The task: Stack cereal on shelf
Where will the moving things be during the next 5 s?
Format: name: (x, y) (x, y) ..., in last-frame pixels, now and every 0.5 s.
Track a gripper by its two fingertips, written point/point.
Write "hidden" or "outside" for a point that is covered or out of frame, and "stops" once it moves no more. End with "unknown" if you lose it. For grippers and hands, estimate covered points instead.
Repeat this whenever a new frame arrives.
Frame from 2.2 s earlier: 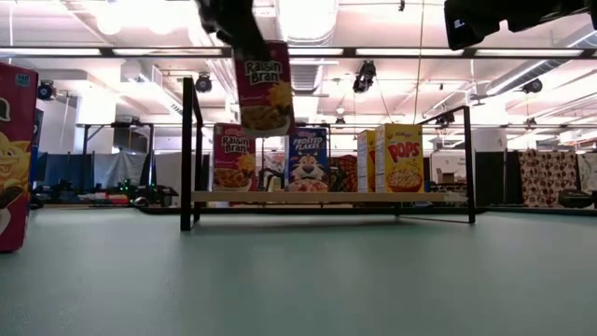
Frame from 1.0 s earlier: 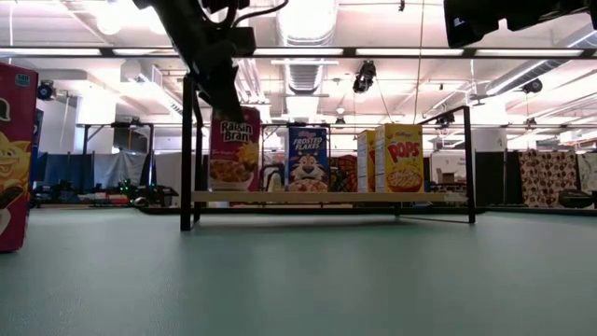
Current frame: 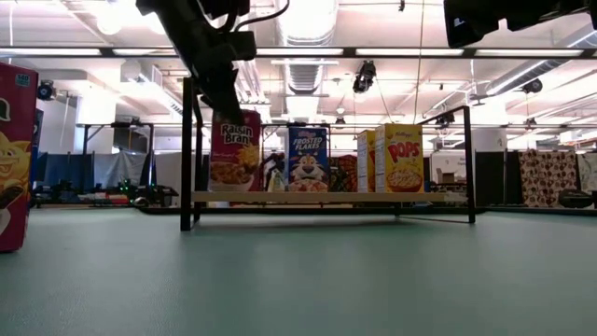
robot's left gripper: (239, 125)/(242, 123) (241, 129)/(244, 127) (240, 130)/(243, 129) (242, 126)/(244, 127) (256, 60)/(257, 53) (230, 16)/outside (210, 14)/(194, 3) (210, 15)/(193, 8) (211, 14)/(194, 9) (214, 13)/(204, 11) (215, 12)/(205, 10)
robot's right gripper: outside outside outside outside outside outside outside (529, 12)/(527, 17) outside outside outside

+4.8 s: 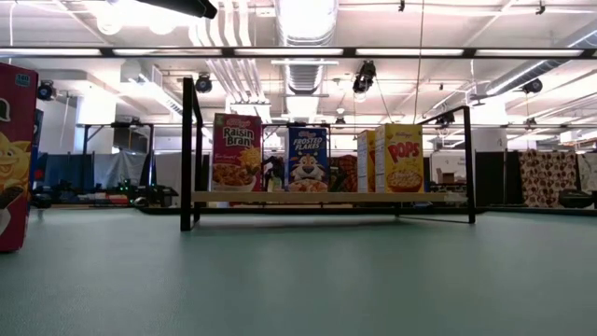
robot's right gripper: outside outside outside outside outside outside outside outside outside outside outside/(466, 16)

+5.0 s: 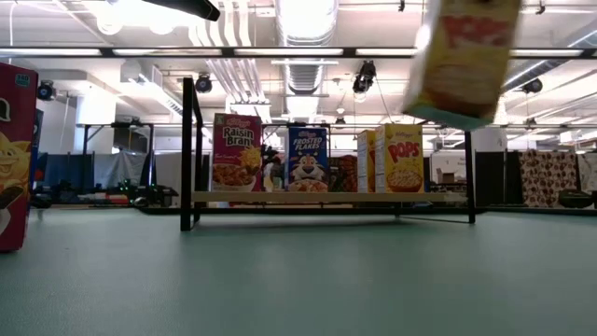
yellow Corn Pops cereal box: (464, 54) (412, 102) (424, 138) (422, 147) (418, 149) (416, 150) stops
robot's right gripper: outside/(466, 16) (425, 68)/(414, 72) (433, 107)/(421, 108) (429, 116)/(418, 118) (426, 121)/(415, 123) (424, 121)/(414, 122) (424, 120)/(413, 122) (424, 116)/(410, 118) (398, 77)/(392, 84) (373, 119)/(373, 119) (383, 135)/(383, 135)

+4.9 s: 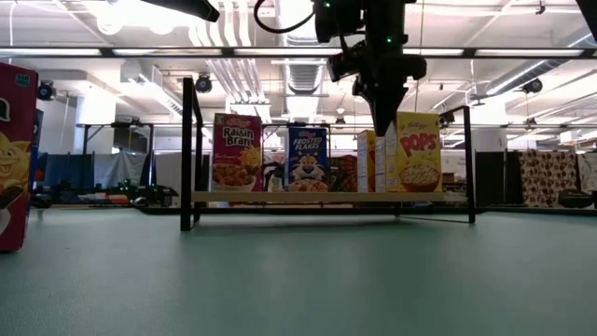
robot's left gripper: (217, 16)/(209, 12) (217, 17)/(209, 12) (217, 16)/(209, 12) (217, 16)/(209, 12) (217, 17)/(209, 12) (217, 17)/(209, 12) (217, 17)/(209, 12) (217, 17)/(209, 12) (215, 19)/(210, 8) outside (187, 6)/outside
robot's right gripper: (381, 135)/(381, 135) (386, 134)/(386, 134) (355, 101)/(355, 101) (356, 126)/(356, 126) (357, 129)/(357, 129) (361, 133)/(361, 133) (362, 134)/(362, 134) (360, 124)/(360, 124) (353, 54)/(353, 54) (377, 34)/(377, 34) (426, 0)/(425, 0)

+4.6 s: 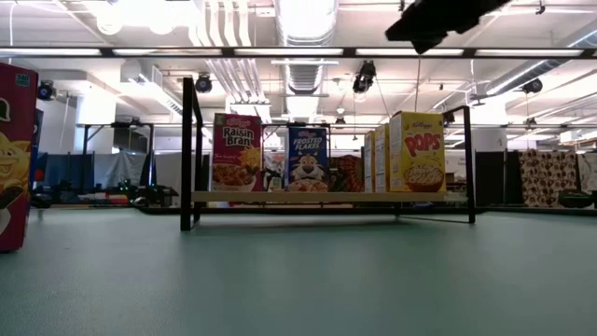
purple Raisin Bran cereal box: (11, 156) (11, 156) (11, 156) (11, 156) (11, 156) (11, 156) (11, 156) (12, 154) (24, 122) (155, 51) (258, 34)
robot's left gripper: outside (165, 16)/outside (14, 25)/outside (7, 36)/outside (6, 71)/outside (17, 87)/(3, 70) (8, 102)/outside (2, 110)/outside (3, 101)/outside outside outside
robot's right gripper: (385, 30)/(385, 30) outside outside outside outside outside outside outside outside outside outside

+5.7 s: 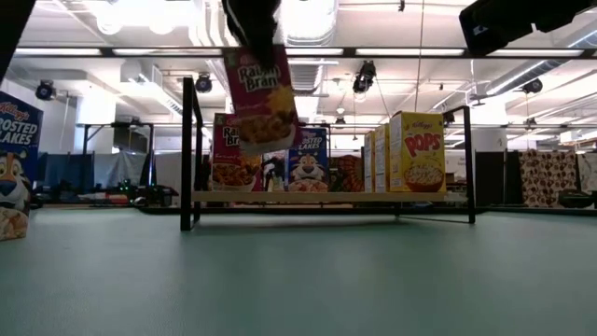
purple Raisin Bran cereal box: (261, 99) (245, 118) (240, 127) (240, 133) (240, 139) (243, 141) stops
robot's left gripper: (268, 75)/(269, 67) (260, 98)/(261, 94) (252, 102)/(251, 98) (251, 109)/(250, 106) (250, 116)/(252, 113) (251, 117)/(253, 114) (251, 117)/(253, 114) (251, 118)/(252, 115) (257, 102)/(259, 96) (277, 11)/(276, 0) outside
robot's right gripper: (479, 6)/(479, 7) (479, 7)/(479, 7) (479, 7)/(479, 7) (479, 6)/(479, 7) (479, 6)/(479, 6) (479, 7)/(479, 7) (479, 7)/(479, 7) (479, 7)/(479, 7) (479, 7)/(479, 7) (461, 19)/(461, 19) (413, 11)/(413, 11)

